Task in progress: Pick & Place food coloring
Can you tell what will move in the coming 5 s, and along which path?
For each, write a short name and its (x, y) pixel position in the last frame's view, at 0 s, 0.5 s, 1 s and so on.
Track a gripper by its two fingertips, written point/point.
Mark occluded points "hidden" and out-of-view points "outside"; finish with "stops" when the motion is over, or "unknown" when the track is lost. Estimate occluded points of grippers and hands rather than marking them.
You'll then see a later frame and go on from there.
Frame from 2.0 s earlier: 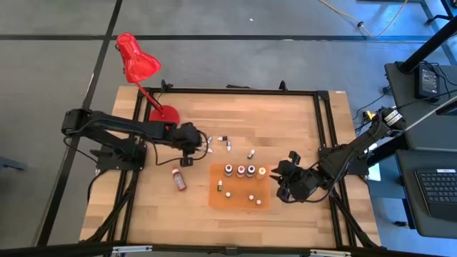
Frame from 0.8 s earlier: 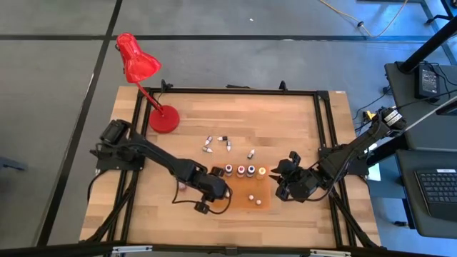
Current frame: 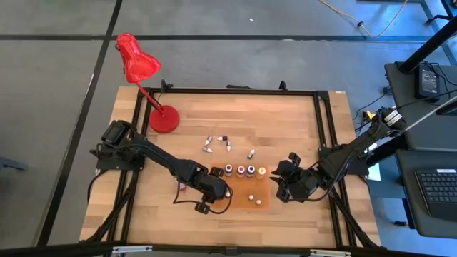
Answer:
large red food coloring bottle: (179, 179) (179, 179) (179, 179) (179, 179) (179, 179) hidden hidden hidden hidden (210, 182) (219, 182)
robot's left gripper: (220, 194)/(218, 199) (213, 165)/(212, 171) (196, 158)/(194, 165) (187, 163)/(185, 171) (183, 167)/(178, 176) (183, 177)/(176, 184) (181, 178)/(175, 183) (182, 177)/(179, 183) (203, 178)/(201, 184) (212, 182)/(209, 188) (223, 182)/(221, 189)
robot's right gripper: (270, 178)/(272, 173) (270, 178)/(272, 173) (271, 177)/(273, 173) (270, 174)/(272, 170) (270, 174)/(272, 170) (269, 174)/(271, 170) (269, 174)/(271, 170) (269, 175)/(270, 170) (255, 178)/(255, 172) (242, 174)/(242, 157) (229, 187)/(226, 169)

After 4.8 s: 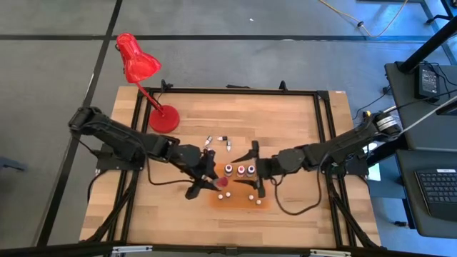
large red food coloring bottle: (219, 182) (220, 183) (220, 184) (219, 184) (221, 176) (223, 167) (215, 167) (208, 168) (206, 168) (205, 169) (209, 170)
robot's left gripper: (221, 183)/(218, 189) (222, 182)/(220, 189) (220, 185)/(218, 192) (220, 185)/(218, 192) (212, 175)/(209, 186) (207, 166)/(202, 178) (205, 166)/(200, 177) (202, 162)/(197, 174) (201, 162)/(196, 174) (199, 165)/(196, 173) (202, 166)/(199, 173)
robot's right gripper: (234, 181)/(232, 163) (223, 191)/(220, 174) (222, 189)/(220, 179) (222, 188)/(220, 179) (224, 182)/(223, 173) (232, 175)/(233, 165) (224, 179)/(225, 168) (216, 175)/(217, 165) (214, 173)/(214, 163) (214, 174)/(214, 163) (219, 179)/(220, 164)

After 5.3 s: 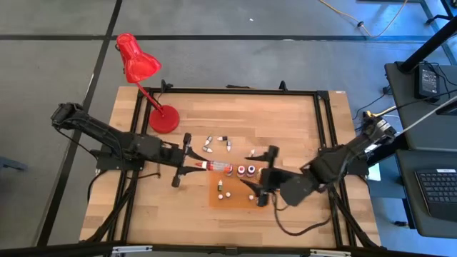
robot's left gripper: (208, 162)/(206, 169) (207, 160)/(206, 165) (212, 166)/(210, 172) (212, 165)/(211, 171) (212, 165)/(210, 171) (212, 163)/(210, 170) (211, 158)/(209, 166) (207, 146)/(206, 154) (206, 149)/(205, 156) (206, 146)/(205, 152) (207, 146)/(206, 151)
robot's right gripper: (240, 179)/(245, 158) (255, 181)/(261, 162) (259, 183)/(264, 164) (261, 182)/(266, 164) (261, 183)/(266, 165) (261, 184)/(267, 165) (261, 184)/(267, 165) (262, 186)/(267, 167) (259, 180)/(265, 162) (265, 183)/(269, 165) (268, 182)/(272, 165)

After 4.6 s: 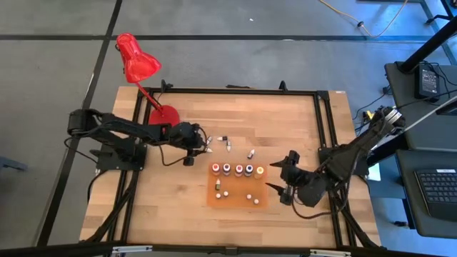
small white-capped food coloring bottle: (207, 149) (208, 149) (207, 144) (207, 137) (215, 149) (223, 164) (229, 176) (229, 175) (229, 174) (233, 177) (245, 190)
robot's left gripper: (207, 146)/(206, 152) (207, 146)/(206, 152) (206, 149)/(206, 152) (204, 138)/(204, 141) (214, 150)/(213, 153) (225, 164)/(224, 168) (229, 175)/(228, 178) (229, 173)/(228, 177) (229, 172)/(228, 177) (218, 163)/(216, 173) (207, 147)/(207, 157)
robot's right gripper: (266, 183)/(270, 165) (268, 182)/(272, 165) (268, 182)/(272, 165) (267, 180)/(271, 162) (254, 171)/(259, 152) (236, 178)/(238, 158) (229, 181)/(229, 166) (229, 178)/(229, 171) (229, 176)/(229, 172) (234, 179)/(234, 175) (244, 193)/(244, 190)

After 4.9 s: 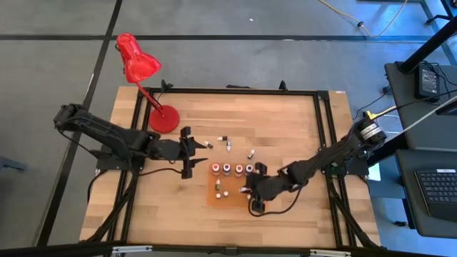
small white-capped food coloring bottle: (245, 190) hidden hidden hidden hidden hidden hidden (241, 198) stops
robot's left gripper: (207, 148)/(208, 158) (204, 143)/(206, 152) (201, 144)/(202, 153) (200, 145)/(201, 154) (201, 147)/(202, 156) (203, 147)/(203, 156) (203, 148)/(203, 157) (205, 142)/(205, 151) (210, 136)/(208, 144) (211, 142)/(209, 149) (211, 144)/(209, 151)
robot's right gripper: (243, 191)/(243, 188) (244, 196)/(245, 193) (240, 198)/(241, 195) (241, 199)/(243, 195) (242, 199)/(243, 195) (242, 199)/(243, 195) (241, 201)/(244, 193) (255, 196)/(258, 185) (259, 194)/(262, 183) (260, 197)/(262, 186) (263, 192)/(264, 181)

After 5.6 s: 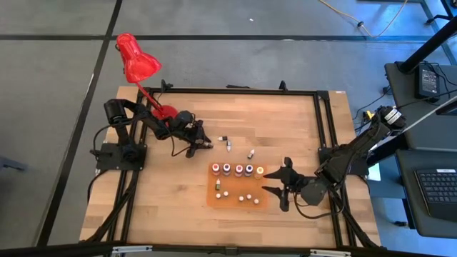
small white-capped food coloring bottle: (208, 144) (210, 143) (211, 143) (214, 162) (215, 174) (214, 176) (214, 175) (217, 173) (217, 169) (211, 165) (204, 161)
robot's left gripper: (210, 144)/(209, 150) (210, 144)/(209, 146) (212, 142)/(212, 146) (216, 161)/(216, 165) (217, 173)/(216, 177) (217, 175)/(216, 180) (217, 175)/(216, 180) (214, 173)/(213, 181) (199, 162)/(196, 172) (200, 158)/(197, 167) (198, 156)/(195, 165)
robot's right gripper: (262, 187)/(263, 177) (262, 187)/(263, 177) (256, 179)/(258, 169) (234, 175)/(235, 164) (219, 181)/(219, 170) (217, 180)/(217, 173) (217, 178)/(217, 174) (219, 179)/(219, 175) (225, 174)/(226, 170) (215, 171)/(216, 166) (207, 163)/(208, 158)

